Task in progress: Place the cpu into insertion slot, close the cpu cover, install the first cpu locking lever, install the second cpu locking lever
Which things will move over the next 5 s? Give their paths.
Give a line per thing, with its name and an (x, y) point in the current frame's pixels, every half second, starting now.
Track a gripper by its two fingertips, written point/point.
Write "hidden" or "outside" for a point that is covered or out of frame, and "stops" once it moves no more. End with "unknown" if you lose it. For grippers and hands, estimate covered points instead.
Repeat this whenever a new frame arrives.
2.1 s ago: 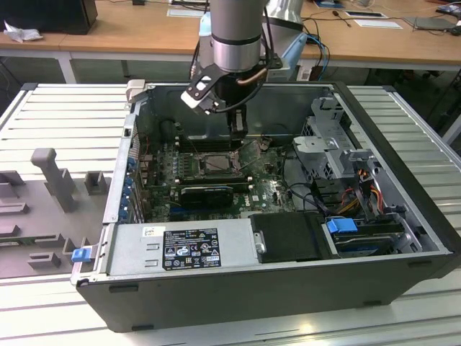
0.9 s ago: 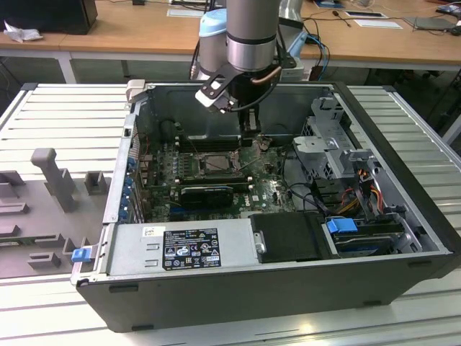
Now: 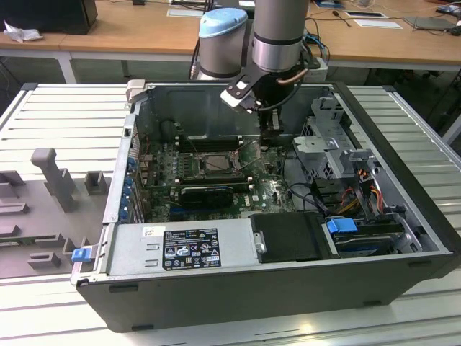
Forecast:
gripper: (266, 146)/(266, 146) (268, 150)/(268, 150) (265, 151)/(265, 150) (262, 151)/(262, 150) (260, 151)/(260, 151) (258, 151)/(258, 151) (256, 151)/(256, 151) stops

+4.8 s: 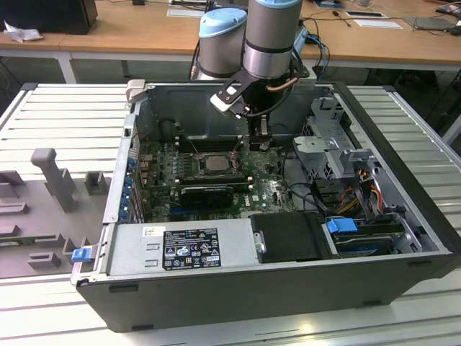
metal CPU socket cover: (241, 151) (240, 151) (239, 151) (236, 151) (235, 151) (234, 151) (233, 151) (232, 152) (226, 157) (220, 162) (218, 164)
gripper: (253, 151)/(253, 151) (253, 151)/(253, 151) (249, 151)/(249, 151) (245, 151)/(245, 151) (244, 151)/(244, 151) (243, 151)/(243, 151) (242, 151)/(242, 151) (242, 151)/(241, 151) (238, 152)/(238, 151) (231, 156)/(231, 155) (225, 157)/(225, 157)

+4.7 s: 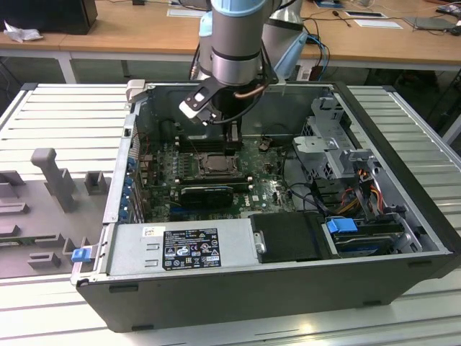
gripper: (229, 156)/(229, 155) (223, 158)/(222, 158) (219, 159)/(219, 158) (219, 158)/(219, 158) (219, 156)/(219, 156) (219, 153)/(219, 153) (220, 147)/(220, 146) (220, 141)/(220, 140) stops

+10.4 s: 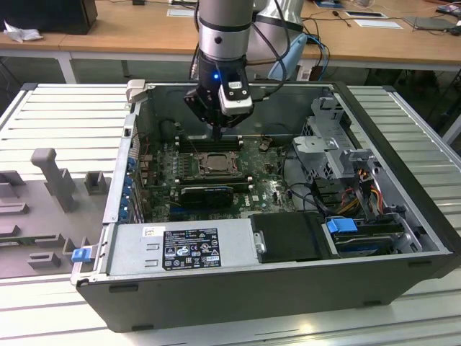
gripper: (217, 140)/(217, 140) (217, 141)/(217, 140) (211, 141)/(211, 141) (211, 141)/(211, 141) (211, 142)/(211, 142) (210, 142)/(210, 142) (205, 142)/(205, 142) (202, 142)/(202, 142) (201, 142)/(201, 142) (195, 142)/(195, 142) (191, 143)/(191, 143)

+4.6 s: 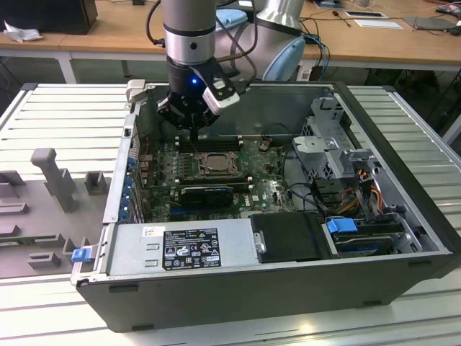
metal CPU locking lever: (191, 143) (191, 143) (191, 143) (194, 142) (198, 142) (203, 142) (211, 145) (214, 146) stops
gripper: (194, 142)/(194, 142) (190, 143)/(189, 143) (180, 142)/(179, 142) (181, 137)/(181, 138) (191, 137)/(191, 137) (203, 138)/(203, 138) (206, 138)/(205, 138) (207, 142)/(206, 143) (210, 144)/(210, 144) stops

